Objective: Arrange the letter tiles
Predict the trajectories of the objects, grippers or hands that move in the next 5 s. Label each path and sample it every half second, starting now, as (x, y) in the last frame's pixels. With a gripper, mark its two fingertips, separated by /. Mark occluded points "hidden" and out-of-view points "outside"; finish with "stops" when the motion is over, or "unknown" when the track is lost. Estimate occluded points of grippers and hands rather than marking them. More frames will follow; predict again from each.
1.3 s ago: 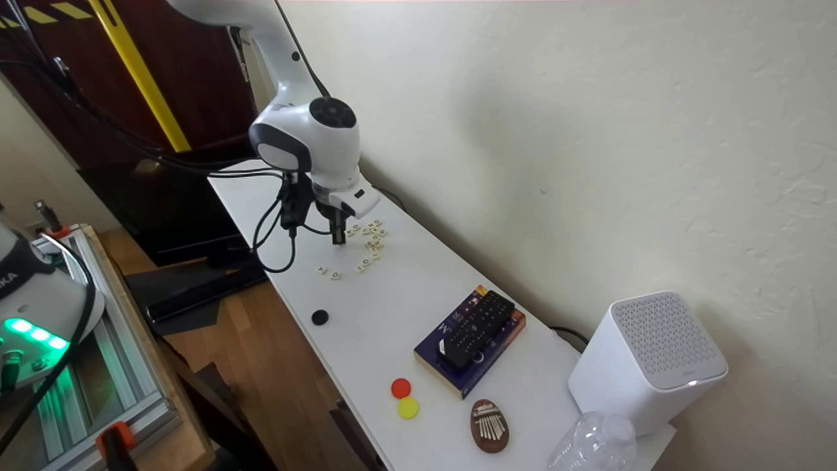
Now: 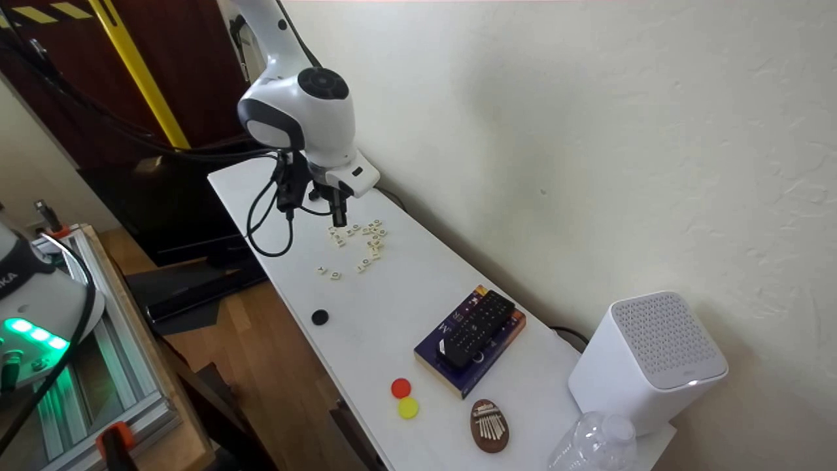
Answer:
gripper: (339, 226)/(339, 226) (339, 220)/(339, 220) (342, 222)/(342, 221) (347, 227)/(347, 227) (347, 232)/(347, 232) (353, 227)/(353, 227) (356, 222)/(356, 222) (354, 216)/(354, 216) (344, 212)/(344, 212) (336, 213)/(336, 213) (336, 215)/(336, 215)

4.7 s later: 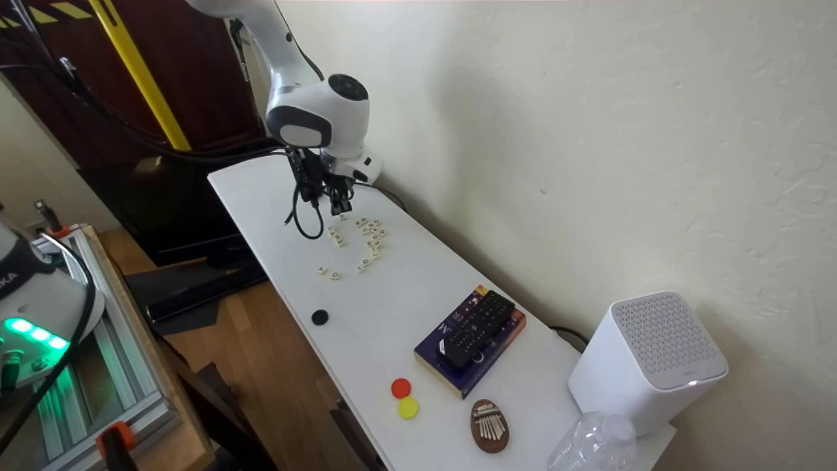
gripper: (335, 215)/(335, 214) (336, 216)/(336, 215) (338, 218)/(338, 218) (343, 217)/(343, 217) (347, 220)/(347, 220) (357, 218)/(357, 218) (347, 209)/(347, 209) (335, 211)/(335, 211) (329, 212)/(329, 211) (330, 219)/(324, 203) (331, 225)/(319, 197)

